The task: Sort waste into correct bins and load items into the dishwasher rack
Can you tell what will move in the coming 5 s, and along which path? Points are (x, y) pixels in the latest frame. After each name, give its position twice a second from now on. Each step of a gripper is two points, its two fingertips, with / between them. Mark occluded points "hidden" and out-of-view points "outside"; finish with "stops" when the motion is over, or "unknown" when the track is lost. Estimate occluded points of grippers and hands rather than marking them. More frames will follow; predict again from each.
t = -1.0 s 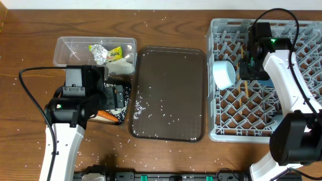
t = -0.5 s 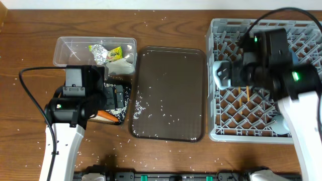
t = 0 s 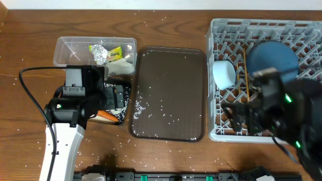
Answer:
robot's left gripper: (99, 96)/(124, 94) (99, 96)/(124, 94) (99, 96)/(124, 94) (99, 96)/(124, 94) (99, 96)/(124, 94) (99, 96)/(124, 94) (93, 105)/(119, 103) (82, 108)/(110, 106) (85, 103)/(112, 102) (90, 104)/(116, 103) (91, 104)/(116, 103)
robot's right gripper: (225, 106)/(256, 97) (284, 126)/outside (257, 105)/(291, 108) (243, 105)/(273, 105) (239, 102)/(267, 103) stops

